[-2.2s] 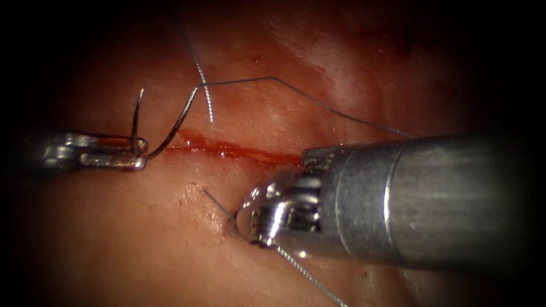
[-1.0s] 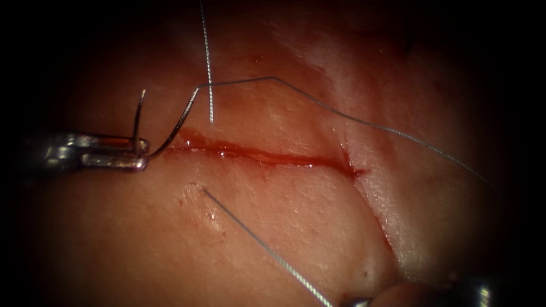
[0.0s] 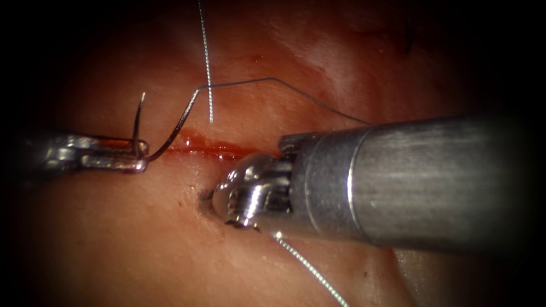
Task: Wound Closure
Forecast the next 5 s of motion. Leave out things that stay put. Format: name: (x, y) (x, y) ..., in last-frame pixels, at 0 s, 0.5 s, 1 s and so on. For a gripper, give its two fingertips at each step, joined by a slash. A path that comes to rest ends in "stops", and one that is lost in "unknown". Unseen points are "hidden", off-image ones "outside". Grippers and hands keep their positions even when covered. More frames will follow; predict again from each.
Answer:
right gripper: (202, 197)/(200, 206) (226, 209)/(222, 217) (234, 251)/(230, 260) (247, 286)/(243, 300) (247, 252)/(238, 285) (247, 217)/(233, 271) (240, 197)/(226, 248) (223, 198)/(218, 213) (224, 231)/(221, 240) (234, 275)/(229, 286) (258, 302)/(254, 306)

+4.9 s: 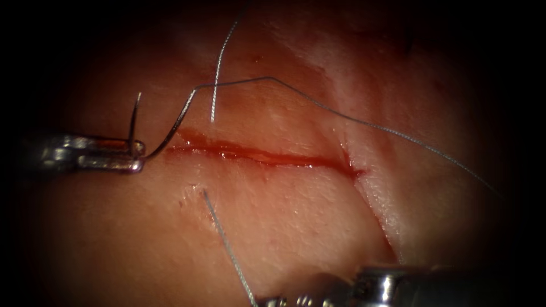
blue suture thread: (288, 149) (290, 148) (294, 148) (298, 149) (302, 152) (288, 148) (284, 148) (287, 148) (288, 148) (290, 148) (295, 150)
right gripper: (258, 302)/(254, 306) outside outside (212, 187)/(202, 213) (228, 221)/(224, 231) (226, 274)/(222, 285) (244, 302)/(240, 306) (256, 295)/(240, 306) (223, 199)/(202, 254) (205, 182)/(194, 212) (214, 200)/(212, 208)

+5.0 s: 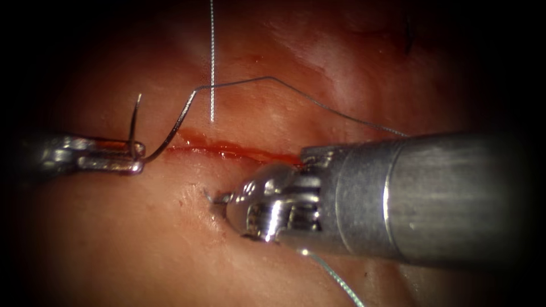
right gripper: (214, 200)/(212, 208) (217, 230)/(214, 240) (227, 258)/(223, 269) (243, 278)/(239, 288) (259, 297)/(254, 304) (256, 256)/(245, 289) (243, 203)/(225, 261) (218, 178)/(199, 221) (225, 219)/(221, 228) (232, 255)/(228, 266) (241, 287)/(237, 295)

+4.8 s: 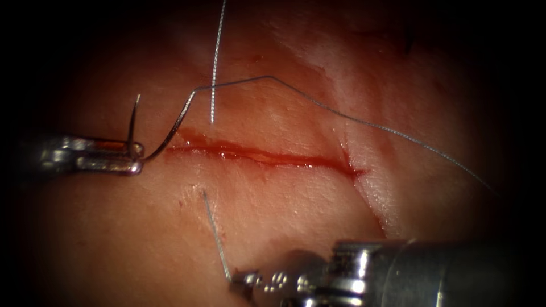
curved suture needle: (158, 134) (158, 134) (158, 134) (158, 134) (158, 134) (158, 134) (158, 134) (162, 131) (181, 106) (188, 26) (173, 84)
blue suture thread: (286, 149) (285, 148) (287, 148) (288, 148) (288, 148) (288, 150) (289, 155) (293, 155) (312, 153) (321, 148) (328, 135)
left gripper: (142, 149)/(141, 168) (142, 149)/(141, 168) (142, 149)/(141, 168) (143, 149)/(141, 168) (143, 149)/(141, 168) (142, 150)/(141, 169) (142, 150)/(140, 169) (147, 148)/(144, 166) (165, 118)/(163, 137) (168, 23)/(170, 40) (159, 40)/(165, 91)
right gripper: (235, 276)/(230, 287) (251, 303)/(247, 306) (259, 288)/(242, 306) (225, 193)/(206, 248) (213, 185)/(198, 228) (207, 200)/(204, 209) (212, 219)/(208, 233) (228, 210)/(217, 250) (294, 206)/(278, 265) (316, 210)/(300, 268) (312, 209)/(296, 267)

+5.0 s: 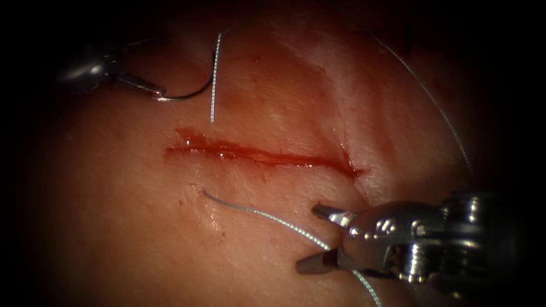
blue suture thread: (328, 135) (335, 126) (340, 123) (310, 122) (310, 122) (310, 124) (308, 119) stops
left gripper: (159, 40)/(165, 91) (92, 62)/(89, 115) (111, 74)/(106, 151) (117, 90)/(114, 154) (122, 102)/(120, 160) (124, 107)/(122, 162) (129, 113)/(126, 167) (167, 144)/(155, 223) (233, 214)/(203, 283) (274, 264)/(234, 306) (257, 258)/(220, 306)
right gripper: (312, 209)/(296, 267) (307, 129)/(284, 188) (258, 73)/(235, 125) (238, 106)/(220, 158) (233, 75)/(208, 105) (207, 94)/(203, 101) (212, 65)/(209, 71) (256, 51)/(242, 69) (293, 58)/(273, 86) (300, 69)/(280, 98) (295, 71)/(274, 102)

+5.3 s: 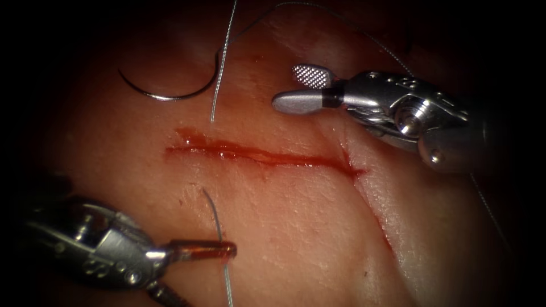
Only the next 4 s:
blue suture thread: (307, 118) (307, 118) (299, 119) (297, 117) (296, 116) (294, 115) (295, 114) stops
left gripper: (236, 250)/(200, 306) (251, 280)/(240, 301) (207, 210)/(205, 221) (195, 169)/(192, 182) (191, 160)/(188, 173) (188, 158)/(185, 176) (192, 147)/(187, 210) (203, 139)/(195, 253) (227, 179)/(208, 272)
right gripper: (293, 72)/(272, 103) (287, 76)/(266, 107) (284, 86)/(270, 128) (216, 110)/(218, 172) (175, 123)/(180, 182) (161, 142)/(164, 171) (175, 137)/(175, 147) (190, 119)/(190, 128) (187, 114)/(187, 124)

